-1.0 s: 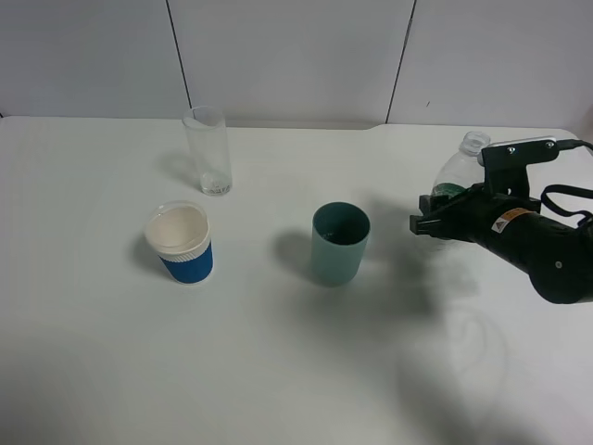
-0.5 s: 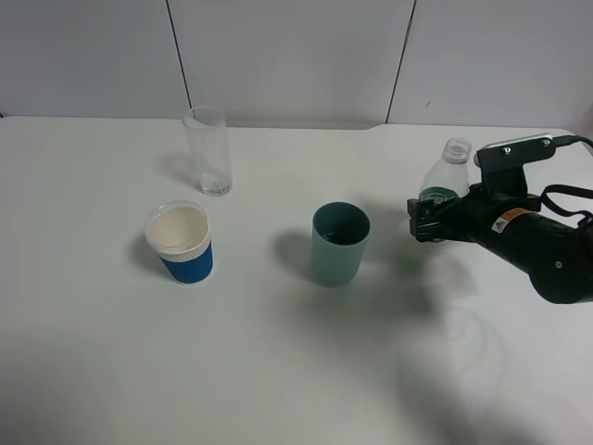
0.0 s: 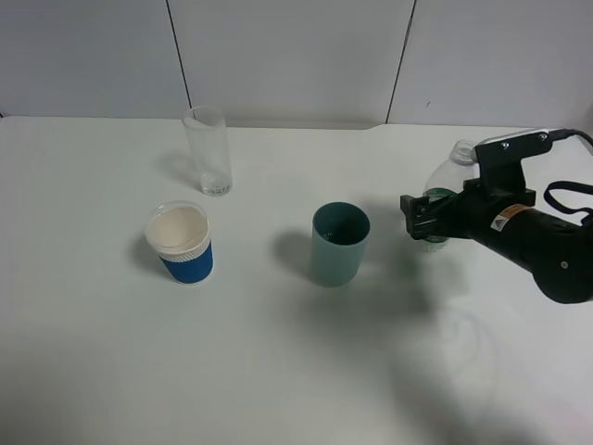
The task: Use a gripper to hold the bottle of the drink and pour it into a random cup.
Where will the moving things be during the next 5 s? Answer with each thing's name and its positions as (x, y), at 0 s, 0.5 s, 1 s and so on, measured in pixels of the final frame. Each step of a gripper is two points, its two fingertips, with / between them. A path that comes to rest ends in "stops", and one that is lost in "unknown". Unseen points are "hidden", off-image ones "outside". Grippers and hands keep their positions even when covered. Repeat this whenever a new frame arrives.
black gripper: (404, 202)/(468, 184) (409, 160)/(478, 139) (429, 120)/(507, 95) (445, 64)/(534, 18) outside outside outside outside outside outside outside

